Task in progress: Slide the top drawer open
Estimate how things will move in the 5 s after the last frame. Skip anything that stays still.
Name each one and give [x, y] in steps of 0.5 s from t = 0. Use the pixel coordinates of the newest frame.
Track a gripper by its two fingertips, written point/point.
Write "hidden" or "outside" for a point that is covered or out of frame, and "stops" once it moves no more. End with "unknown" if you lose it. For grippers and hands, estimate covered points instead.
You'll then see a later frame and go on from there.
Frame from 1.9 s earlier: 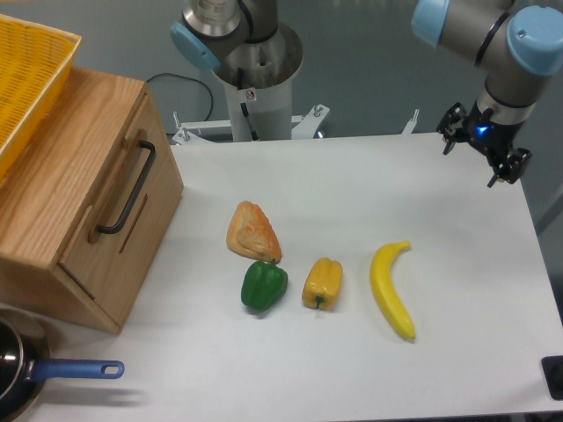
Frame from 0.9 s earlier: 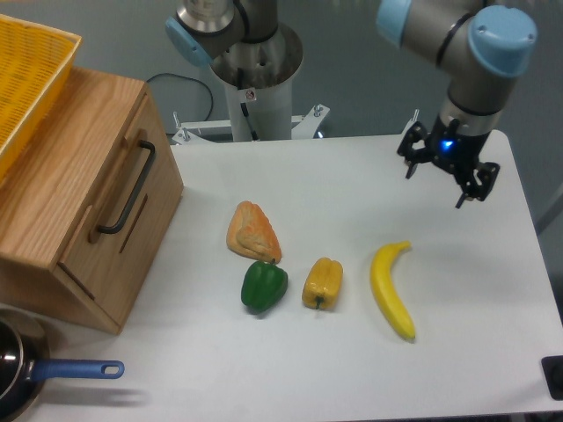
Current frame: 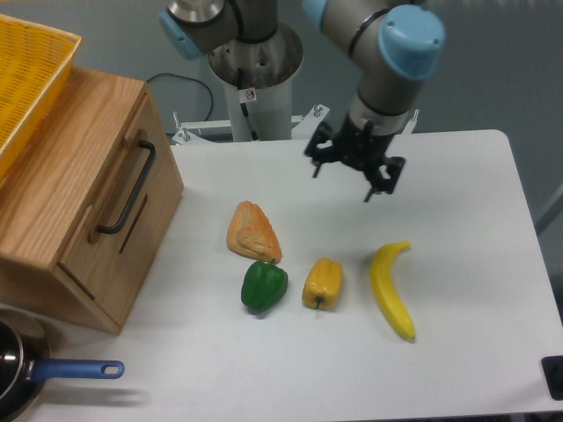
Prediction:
wooden top drawer with black handle: [51, 187] [51, 187] [51, 187] [51, 187] [51, 187] [51, 187] [51, 187] [51, 187] [51, 187] [53, 188] [63, 191]
gripper: [367, 194]/[320, 172] [295, 204]/[245, 184] [233, 194]/[184, 170] [203, 190]/[152, 166] [189, 189]/[138, 165] [182, 191]/[132, 168] [180, 195]/[130, 171] [181, 196]/[131, 173] [185, 199]/[135, 176] [190, 200]/[141, 178] [203, 200]/[153, 179]

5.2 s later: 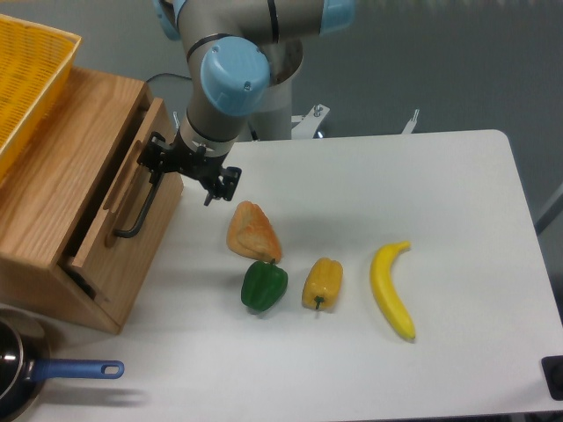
wooden top drawer with black handle: [67, 192] [75, 193] [84, 196] [95, 199] [106, 201] [117, 204] [128, 207] [142, 210] [149, 212] [153, 213] [157, 214]
gripper: [206, 200]/[156, 180] [213, 202]/[162, 182] [220, 205]/[170, 186] [232, 209]/[181, 191] [244, 215]/[193, 197] [254, 214]/[203, 196] [266, 213]/[216, 194] [283, 212]/[233, 194] [292, 210]/[241, 192] [295, 210]/[244, 191] [298, 210]/[248, 191]

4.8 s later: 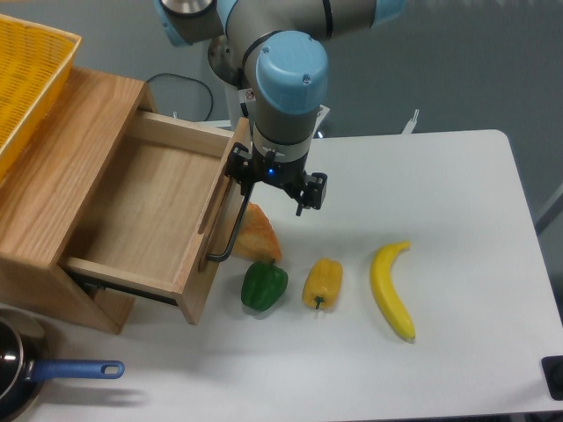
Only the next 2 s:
gripper: [298, 210]/[248, 191] [301, 208]/[250, 190] [309, 195]/[256, 178] [340, 190]/[286, 173] [364, 204]/[315, 181]

